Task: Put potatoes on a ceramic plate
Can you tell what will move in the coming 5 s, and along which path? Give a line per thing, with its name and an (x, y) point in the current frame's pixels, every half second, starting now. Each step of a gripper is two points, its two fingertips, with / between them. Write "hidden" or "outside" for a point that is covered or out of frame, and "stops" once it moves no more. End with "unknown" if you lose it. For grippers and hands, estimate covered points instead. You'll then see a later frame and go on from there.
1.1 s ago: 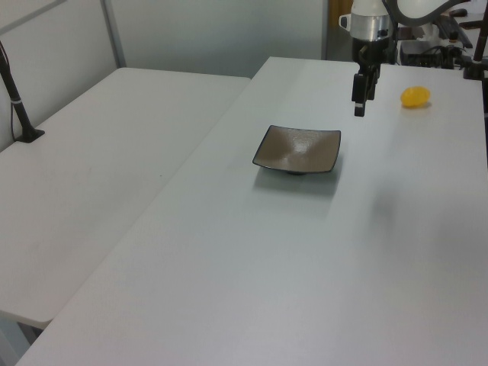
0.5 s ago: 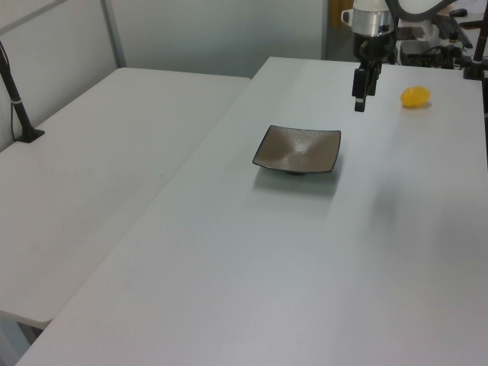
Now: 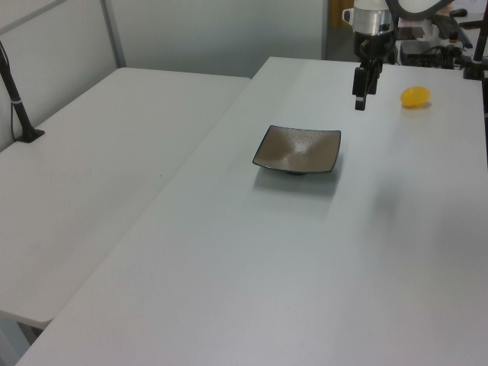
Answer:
yellow potato: (416, 97) (416, 97) (416, 97) (416, 97) (416, 97) (416, 97) (416, 97) (416, 97) (415, 97) (413, 95) (396, 84)
gripper: (370, 95)/(360, 109) (368, 91)/(357, 105) (367, 79)/(353, 92) (376, 72)/(362, 86) (390, 66)/(383, 82) (402, 60)/(405, 78) (408, 69)/(416, 86) (410, 76)/(420, 92) (410, 83)/(422, 99) (412, 88)/(420, 98) (403, 75)/(408, 87)

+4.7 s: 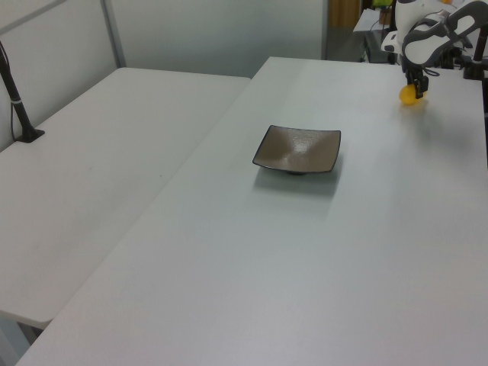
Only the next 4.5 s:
yellow potato: (413, 95) (389, 79) (352, 83) (330, 93) (316, 109) (298, 137) (292, 152) (304, 144) stops
gripper: (412, 86)/(420, 97) (390, 71)/(393, 83) (357, 77)/(351, 88) (341, 91)/(327, 97) (328, 109)/(312, 110) (324, 122)/(302, 126) (329, 120)/(305, 124) (358, 104)/(343, 115) (381, 103)/(372, 117) (374, 104)/(365, 118)

